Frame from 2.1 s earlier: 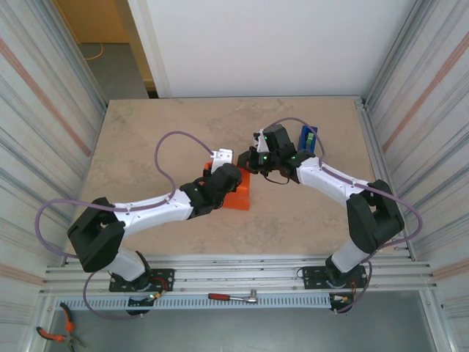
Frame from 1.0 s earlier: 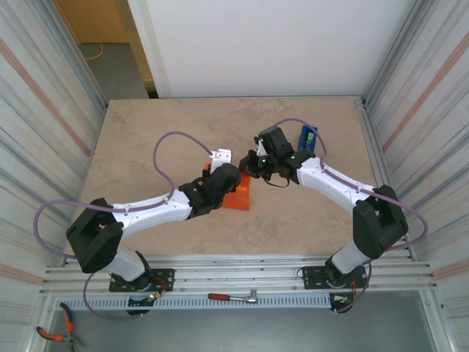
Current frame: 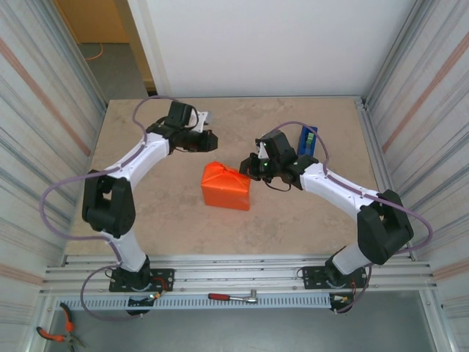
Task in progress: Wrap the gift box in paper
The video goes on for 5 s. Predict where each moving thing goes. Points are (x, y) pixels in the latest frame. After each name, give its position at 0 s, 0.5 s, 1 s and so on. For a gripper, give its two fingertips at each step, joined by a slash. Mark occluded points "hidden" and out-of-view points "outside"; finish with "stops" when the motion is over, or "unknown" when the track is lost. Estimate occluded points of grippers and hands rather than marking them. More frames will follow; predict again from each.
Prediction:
robot's left gripper: (216, 144)/(218, 144) (222, 159)/(222, 159) (222, 168)/(222, 168) (219, 155)/(219, 155) (226, 162)/(226, 162) (224, 172)/(224, 172) (225, 181)/(225, 181) (224, 182)/(225, 182) (223, 180)/(223, 180) (210, 161)/(210, 161) (220, 174)/(220, 174)
robot's right gripper: (240, 171)/(240, 171) (240, 170)/(240, 171) (240, 170)/(241, 171) (241, 171)/(241, 171) (241, 171)/(241, 171) (241, 171)/(241, 171) (245, 164)/(245, 164) (229, 171)/(229, 171) (228, 179)/(228, 179) stops

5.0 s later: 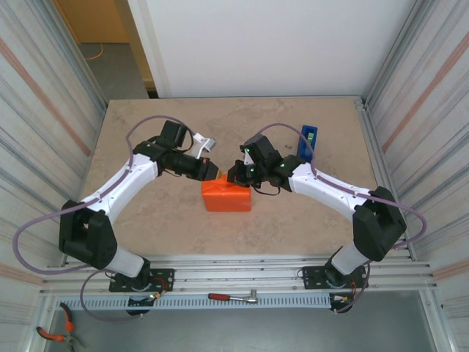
robot's left gripper: (221, 176)/(221, 176) (224, 186)/(224, 187) (224, 188)/(224, 188) (224, 188)/(224, 188) (224, 175)/(224, 175) (223, 183)/(223, 183) stops
robot's right gripper: (228, 179)/(228, 179) (228, 179)/(228, 179) (229, 181)/(230, 181) (229, 186)/(229, 187) (229, 187)/(229, 187) (229, 187)/(229, 187) (232, 182)/(233, 183) (298, 136)/(306, 148) (318, 138)/(323, 150) (313, 142)/(316, 150) (308, 144)/(311, 151)

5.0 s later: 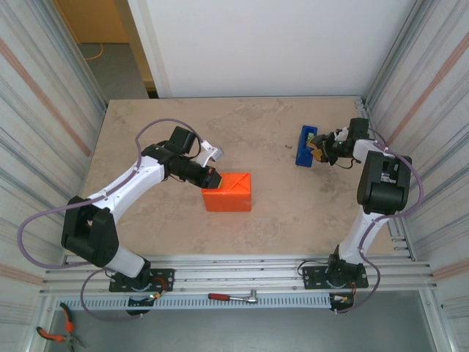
strip of clear tape: (308, 148) (308, 148) (308, 148) (308, 148) (308, 148) (308, 148) (308, 150) (307, 156) (305, 160) (303, 163) (302, 166)
robot's right gripper: (308, 144)/(311, 151) (308, 145)/(310, 150) (307, 145)/(308, 149) (308, 145)/(309, 149) (309, 148)/(309, 149) (309, 146)/(310, 146) (308, 148)/(308, 149) (308, 153)/(308, 154) (307, 161)/(307, 162) (306, 163)/(306, 164) (301, 165)/(301, 166)

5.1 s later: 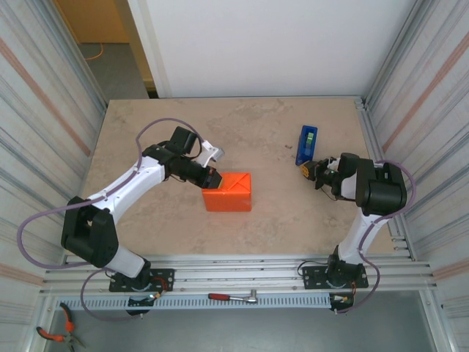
strip of clear tape: (301, 166) (292, 164) (260, 166) (241, 177) (232, 185) (230, 187) stops
robot's left gripper: (223, 184)/(223, 185) (223, 184)/(223, 185) (223, 184)/(223, 185) (223, 185)/(223, 185) (223, 185)/(223, 185) (223, 185)/(223, 185) (223, 185)/(223, 185) (224, 185)/(224, 185) (224, 180)/(224, 180) (231, 171)/(231, 171) (234, 175)/(234, 175)
robot's right gripper: (301, 165)/(301, 165) (292, 159)/(292, 159) (261, 159)/(261, 160) (238, 171)/(238, 171) (231, 179)/(231, 179) (229, 181)/(230, 181) (230, 185)/(230, 186) stops

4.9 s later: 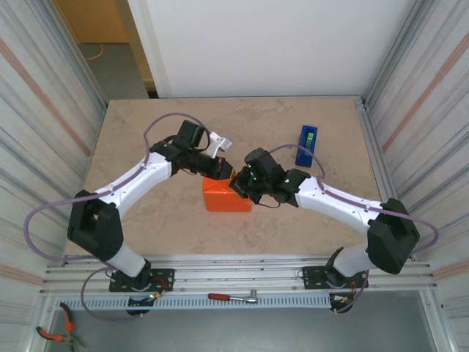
robot's left gripper: (234, 175)/(235, 175) (233, 176)/(233, 176) (234, 174)/(234, 174) (232, 176)/(233, 176) (231, 179)/(231, 179) (230, 179)/(230, 179) (225, 178)/(225, 178) (223, 183)/(223, 183) stops

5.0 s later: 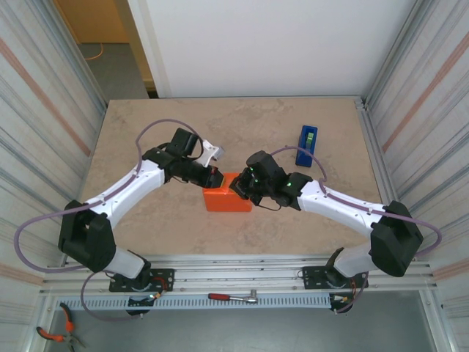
robot's right gripper: (232, 187)/(232, 188) (232, 187)/(232, 188) (232, 187)/(232, 188) (231, 187)/(232, 188) (230, 186)/(232, 188) (229, 186)/(233, 188) (229, 186)/(233, 189) (238, 189)/(242, 192) (234, 173)/(235, 174) (229, 180)/(230, 181) (227, 185)/(227, 186)

